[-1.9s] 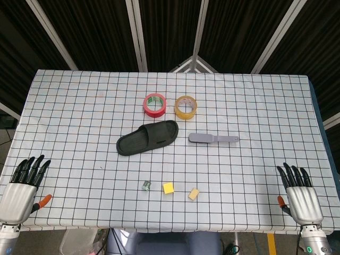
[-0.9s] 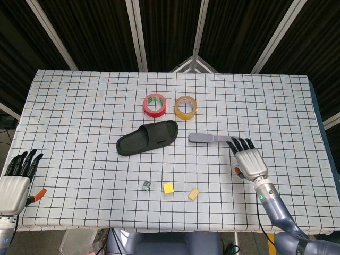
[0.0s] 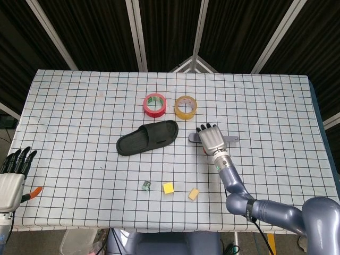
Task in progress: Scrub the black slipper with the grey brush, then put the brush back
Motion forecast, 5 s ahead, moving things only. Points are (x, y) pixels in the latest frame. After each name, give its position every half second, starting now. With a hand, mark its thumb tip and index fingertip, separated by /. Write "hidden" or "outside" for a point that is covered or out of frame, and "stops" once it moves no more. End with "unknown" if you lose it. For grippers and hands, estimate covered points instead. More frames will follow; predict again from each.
grey brush: (213, 138) (213, 138) (213, 138) (213, 138) (212, 138) (207, 137) (194, 134) (181, 133) (168, 135) (157, 139) (160, 136)
left robot hand: (41, 188)/(36, 151) (41, 187)/(35, 150) (40, 187)/(34, 150) (39, 187)/(33, 150) (41, 188)/(35, 151) (53, 187)/(52, 152) (86, 178)/(94, 148) (115, 168)/(126, 143) (123, 165)/(132, 142) (124, 166)/(131, 142) (122, 165)/(129, 142)
right robot hand: (205, 148)/(197, 129) (203, 148)/(196, 129) (205, 147)/(197, 130) (205, 146)/(198, 131) (204, 145)/(196, 131) (199, 143)/(191, 129) (185, 141)/(179, 126) (171, 140)/(166, 126) (159, 143)/(153, 128) (148, 148)/(142, 132) (151, 144)/(146, 128)

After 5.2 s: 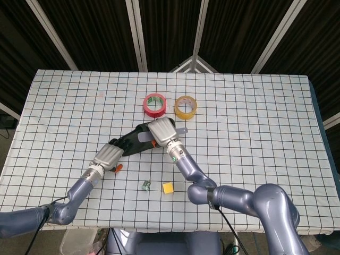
grey brush: (162, 134) (174, 129) (175, 130) (164, 136) (169, 135) (177, 132) (184, 129) (187, 128) (213, 141) (228, 152) (230, 153)
left robot hand: (122, 165)/(129, 142) (122, 165)/(130, 142) (123, 165)/(131, 142) (123, 165)/(131, 142) (123, 166)/(131, 143) (123, 166)/(132, 143) (123, 168)/(133, 143) (123, 174)/(134, 143) (92, 179)/(90, 144) (61, 184)/(50, 147) (62, 187)/(51, 150)
right robot hand: (152, 142)/(149, 126) (164, 137)/(159, 122) (166, 138)/(161, 123) (155, 145)/(149, 130) (160, 143)/(154, 128) (168, 140)/(162, 124) (174, 137)/(168, 121) (176, 135)/(172, 120) (202, 147)/(197, 131) (217, 158)/(211, 141) (219, 159)/(212, 140)

